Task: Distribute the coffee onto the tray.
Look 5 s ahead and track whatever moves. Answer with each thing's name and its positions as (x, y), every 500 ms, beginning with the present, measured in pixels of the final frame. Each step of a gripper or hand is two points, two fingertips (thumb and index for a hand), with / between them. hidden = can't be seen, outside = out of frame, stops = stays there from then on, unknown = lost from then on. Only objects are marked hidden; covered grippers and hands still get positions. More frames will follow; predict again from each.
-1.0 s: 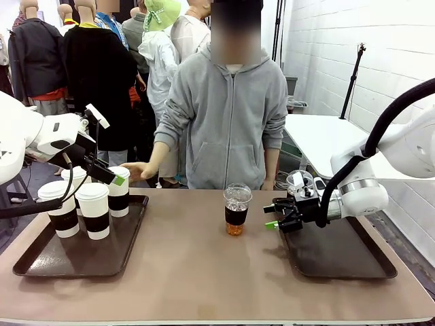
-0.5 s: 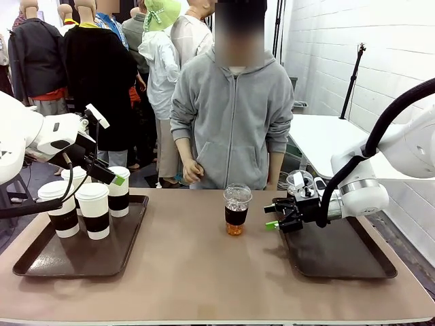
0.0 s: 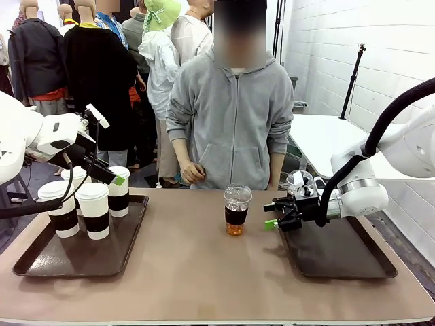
clear iced coffee cup with black sleeve: (237, 209) (237, 209) (236, 209) (235, 209) (235, 208) (236, 208) (234, 207) (232, 206) (243, 201) (274, 199) (301, 206)
right gripper: (265, 225)/(264, 209) (254, 222)/(254, 206) (246, 222)/(246, 208) (242, 221)/(242, 207) (238, 220)/(239, 206) (234, 219)/(236, 205) (231, 219)/(234, 206) (229, 216)/(232, 205) (240, 211)/(243, 200) (271, 210)/(273, 199) (298, 217)/(299, 206)
hand on the left: (205, 175)/(202, 178) (194, 180)/(190, 183) (186, 182)/(182, 185) outside outside outside outside outside outside outside outside

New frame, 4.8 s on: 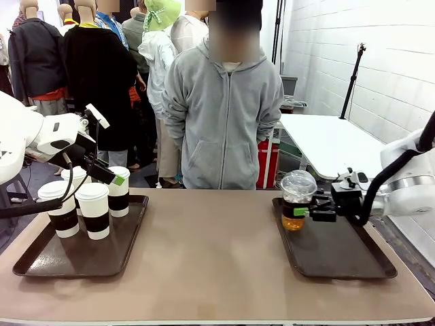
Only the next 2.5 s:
clear iced coffee cup with black sleeve: (296, 200) (308, 213) (313, 221) (313, 224) stops
right gripper: (294, 212)/(294, 201) (306, 225)/(306, 213) (311, 231)/(311, 219) (311, 234)/(311, 222) (314, 236)/(313, 221) (322, 238)/(318, 221)

